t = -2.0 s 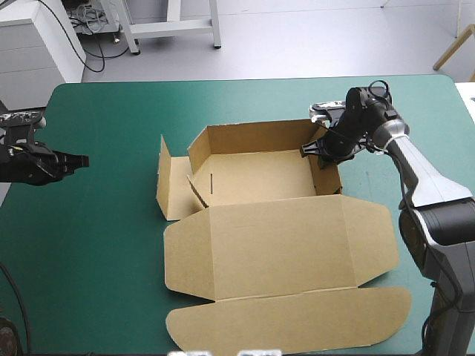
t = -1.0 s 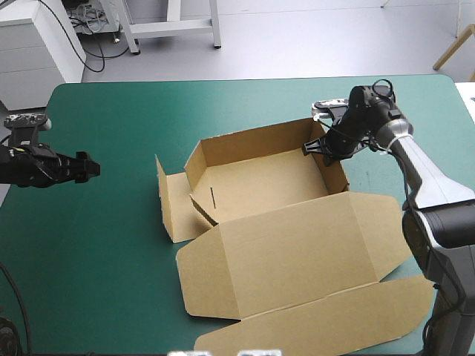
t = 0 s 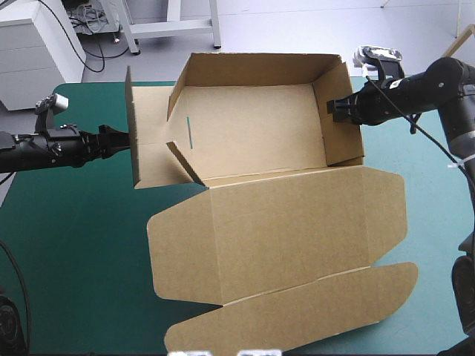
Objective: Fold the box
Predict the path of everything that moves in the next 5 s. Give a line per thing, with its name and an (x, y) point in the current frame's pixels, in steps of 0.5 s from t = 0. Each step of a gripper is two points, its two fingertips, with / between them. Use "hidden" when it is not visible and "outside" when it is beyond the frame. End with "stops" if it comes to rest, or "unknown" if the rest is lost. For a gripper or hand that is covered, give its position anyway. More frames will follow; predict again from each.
brown cardboard box: (271, 198) (232, 212) (211, 218) (205, 219) (203, 228) (198, 233) (202, 237) (231, 238) (248, 241) (243, 246) (241, 248)
left gripper: (137, 143)/(137, 137) (141, 141)/(141, 135) (148, 144)/(148, 138) (153, 158)/(152, 152) (142, 170)/(139, 166) (128, 179)/(125, 177) (133, 179)/(129, 177) (166, 175)/(162, 175) (190, 179)/(186, 178) (197, 180)/(193, 179) (202, 176)/(198, 175)
right gripper: (333, 119)/(337, 116) (285, 130)/(289, 127) (261, 136)/(265, 133) (254, 137)/(257, 134) (252, 148)/(255, 146) (248, 155)/(252, 153) (258, 159)/(261, 157) (287, 159)/(291, 158) (302, 165)/(305, 164) (297, 172)/(300, 172) (296, 176)/(300, 176)

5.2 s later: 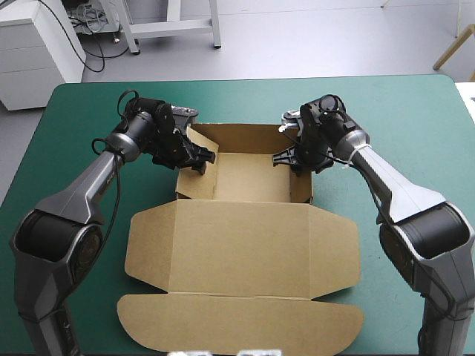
brown cardboard box: (241, 248) (241, 247) (241, 247) (242, 247) (242, 247) (245, 247) (280, 233) (371, 206) (412, 206) (419, 208) (422, 209)
left gripper: (203, 174)/(200, 173) (197, 148)/(192, 147) (165, 177)/(161, 176) (133, 207)/(129, 206) (109, 243)/(105, 242) (103, 283)/(99, 281) (98, 302)/(94, 301) stops
right gripper: (297, 176)/(301, 176) (295, 149)/(299, 148) (295, 157)/(305, 156) (296, 166)/(310, 164) (298, 173)/(312, 172) (302, 175)/(309, 174) (339, 163)/(344, 162) (439, 154)/(441, 155) outside outside outside

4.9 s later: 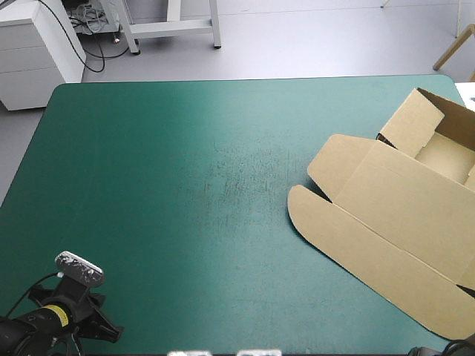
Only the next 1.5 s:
right gripper: outside (473, 205)/(474, 209) (425, 296)/(460, 299) (423, 312)/(458, 311)

